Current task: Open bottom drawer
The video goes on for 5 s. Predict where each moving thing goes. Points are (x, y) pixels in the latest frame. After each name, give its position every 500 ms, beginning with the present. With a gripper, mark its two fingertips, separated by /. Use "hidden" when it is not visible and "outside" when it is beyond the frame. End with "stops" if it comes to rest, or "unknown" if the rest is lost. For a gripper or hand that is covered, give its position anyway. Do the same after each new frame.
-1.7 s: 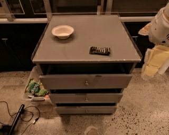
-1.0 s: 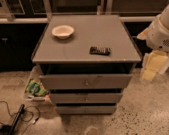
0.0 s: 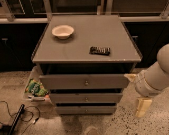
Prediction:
robot gripper with yellow fingers: (124, 75)/(138, 117) (120, 81)/(132, 121) (117, 87)/(127, 125) (113, 95)/(122, 128) (110, 103)/(117, 132) (109, 104)/(115, 133) (108, 106)/(113, 134) (108, 105)/(112, 132) (109, 103)/(111, 128) (107, 104)/(109, 129) (105, 105)/(107, 130)

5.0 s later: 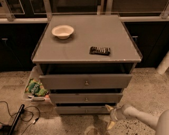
gray drawer with metal knob: (86, 109) (86, 109) (86, 109) (86, 109) (86, 109) (86, 110) (86, 111) (86, 114) stops
robot gripper with yellow fingers: (105, 105)/(107, 130) (104, 104)/(106, 127) (103, 104)/(105, 125) (102, 104)/(104, 123) (102, 103)/(104, 123) (101, 105)/(102, 119) (100, 107)/(100, 114) (100, 112)/(101, 119) (101, 112)/(101, 119) (101, 111)/(102, 120) (102, 113)/(103, 121)

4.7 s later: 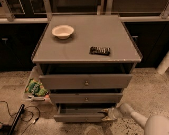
gray drawer with metal knob: (86, 113) (86, 115) (86, 116) (86, 117) (86, 117) (86, 117) (86, 118) stops
robot gripper with yellow fingers: (101, 110)/(102, 120) (103, 114)/(103, 122) (104, 118)/(104, 124) (105, 120)/(106, 127) (105, 119)/(106, 131) (105, 117)/(107, 134) (105, 119)/(105, 134) (105, 122)/(105, 132) (105, 124)/(105, 132) (105, 124)/(105, 132) (106, 122)/(106, 133)

